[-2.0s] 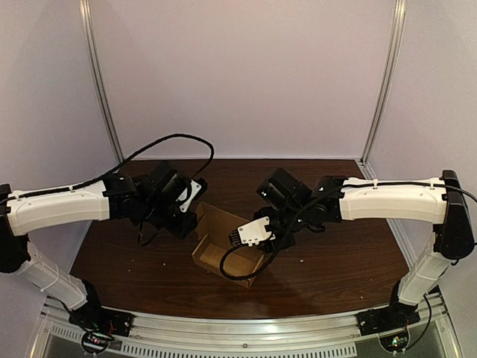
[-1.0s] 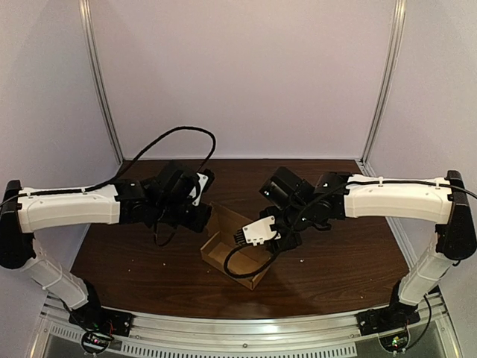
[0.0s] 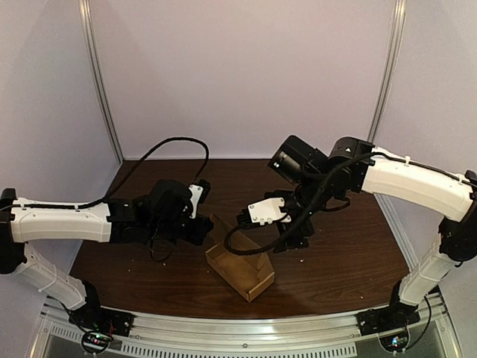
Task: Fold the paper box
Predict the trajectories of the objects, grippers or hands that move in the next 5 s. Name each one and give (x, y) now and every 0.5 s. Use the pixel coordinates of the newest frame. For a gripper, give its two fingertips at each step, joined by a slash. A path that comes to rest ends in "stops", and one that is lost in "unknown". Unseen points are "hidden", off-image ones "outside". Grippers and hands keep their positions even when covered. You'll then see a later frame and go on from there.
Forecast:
brown cardboard box: (239, 258) (245, 238) (241, 235) (238, 233) (238, 233) (238, 231) (239, 231) (239, 232) (239, 233) (239, 237) (239, 237)
left gripper: (212, 225)/(206, 235) (206, 218)/(203, 230) (207, 217)/(204, 229) (207, 214)/(204, 227) (208, 219)/(204, 230) (207, 232)/(209, 241) (211, 233)/(221, 243) (213, 228)/(223, 238) (216, 227)/(226, 236) (210, 235)/(220, 243) (199, 235)/(207, 243)
right gripper: (273, 242)/(274, 252) (243, 221)/(243, 231) (247, 212)/(249, 219) (249, 210)/(252, 216) (251, 213)/(253, 219) (253, 215)/(254, 220) stops

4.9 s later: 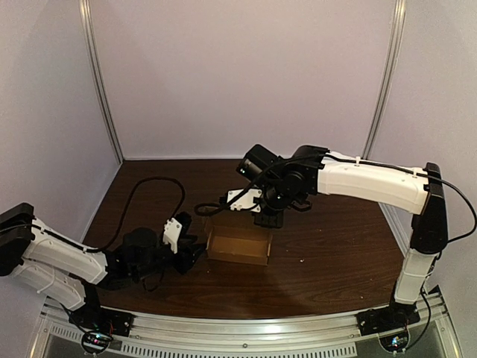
brown cardboard box: (239, 237) (239, 238) (239, 239) (240, 240) (246, 239) (253, 237) (259, 235) (266, 232) (266, 234) (265, 237) (263, 242)
left gripper: (198, 237)/(206, 245) (200, 229)/(210, 236) (205, 226)/(212, 233) (211, 226)/(217, 232) (214, 227)/(219, 234) (221, 227)/(225, 235) (230, 224)/(234, 232) (240, 220)/(243, 226) (239, 222)/(242, 228) (237, 224)/(240, 230) (234, 227)/(237, 234)
right gripper: (253, 219)/(255, 224) (253, 219)/(254, 224) (251, 220)/(253, 226) (251, 220)/(253, 226) (251, 217)/(252, 227) (274, 202)/(274, 225) (287, 203)/(288, 227) (295, 212)/(296, 232) (296, 217)/(295, 236) (295, 222)/(294, 241) (293, 228)/(292, 247)

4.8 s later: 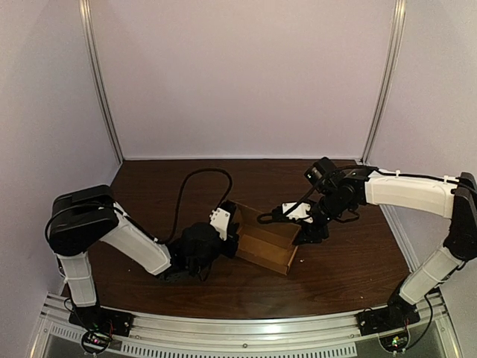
brown cardboard box: (265, 239) (261, 245) (257, 250) (254, 251) (253, 251) (252, 250) (251, 251) (252, 255) (252, 258) (255, 255) (255, 254)
left gripper: (236, 225)/(239, 231) (232, 230)/(234, 237) (227, 236)/(230, 243) (224, 242)/(226, 248) (218, 242)/(223, 250) (204, 243)/(212, 255) (208, 243)/(216, 256) (228, 244)/(234, 252) (246, 244)/(250, 249) (251, 242)/(253, 245) (250, 241)/(252, 244)
right gripper: (295, 225)/(293, 244) (290, 232)/(290, 250) (286, 240)/(288, 257) (282, 247)/(287, 265) (283, 247)/(287, 265) (283, 248)/(287, 266) (290, 243)/(293, 260) (301, 233)/(302, 249) (308, 225)/(307, 239) (281, 233)/(281, 237) (279, 245)/(280, 249)

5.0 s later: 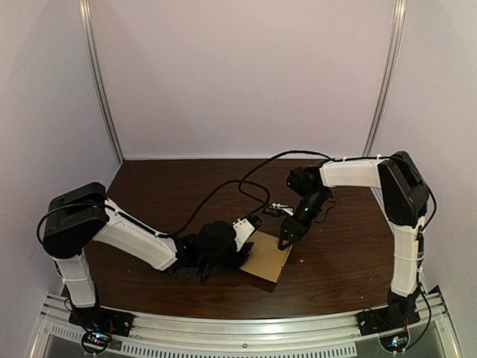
left gripper: (251, 242)/(253, 245) (233, 234)/(236, 237) (216, 226)/(218, 229) (201, 208)/(204, 211) (205, 204)/(207, 207) (224, 218)/(226, 222) (233, 235)/(234, 238) (232, 232)/(233, 236) (227, 220)/(228, 224) (221, 220)/(222, 224) (214, 224)/(216, 227)
right gripper: (279, 245)/(280, 249) (279, 245)/(281, 249) (279, 245)/(281, 248) (280, 245)/(282, 248) (281, 245)/(282, 249) (282, 246)/(283, 249) (282, 246)/(284, 250) (285, 242)/(287, 246) (293, 228)/(295, 232) (292, 227)/(293, 231) (286, 232)/(287, 235)

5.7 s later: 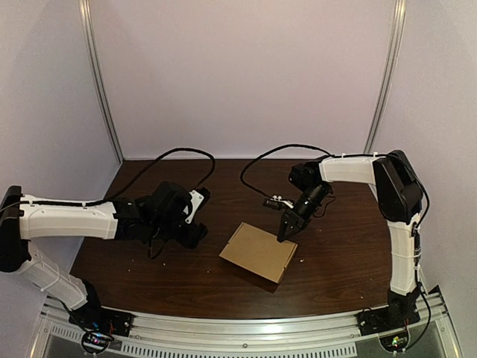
brown cardboard box: (259, 254) (259, 253) (262, 249) (269, 239) (280, 225) (291, 211) stops
left gripper: (206, 229)/(207, 233) (209, 241)/(210, 245) (211, 245)/(212, 248) (214, 244)/(216, 247) (222, 242)/(224, 245) (234, 234)/(235, 237) (258, 194)/(259, 198) (275, 179)/(276, 182) (274, 183)/(274, 187) stops
right gripper: (278, 239)/(279, 242) (278, 238)/(280, 241) (281, 235)/(283, 238) (288, 227)/(290, 231) (297, 220)/(300, 224) (309, 215)/(312, 219) (326, 204)/(330, 207) (338, 190)/(340, 193) (336, 198)/(339, 202) (337, 212)/(339, 215) (338, 225)/(340, 229)

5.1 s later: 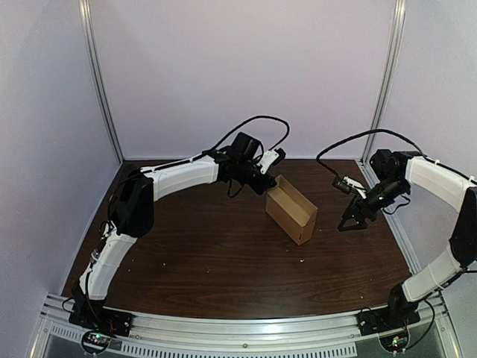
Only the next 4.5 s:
brown cardboard box: (291, 211) (290, 212) (289, 213) (291, 213) (279, 220) (263, 240) (254, 252) (250, 256) (247, 259) (244, 261)
left gripper: (275, 183)/(276, 186) (270, 185)/(271, 188) (265, 188)/(265, 191) (265, 187)/(266, 190) (253, 192)/(254, 195) (240, 209)/(241, 211) (232, 219)/(232, 222) (231, 220)/(232, 223) (220, 210)/(221, 213) (205, 241)/(205, 245)
right gripper: (338, 227)/(340, 230) (332, 227)/(334, 236) (325, 227)/(327, 242) (317, 222)/(318, 228) (308, 228)/(311, 244) (295, 245)/(300, 262) (287, 253)/(291, 268) (284, 250)/(285, 265) stops

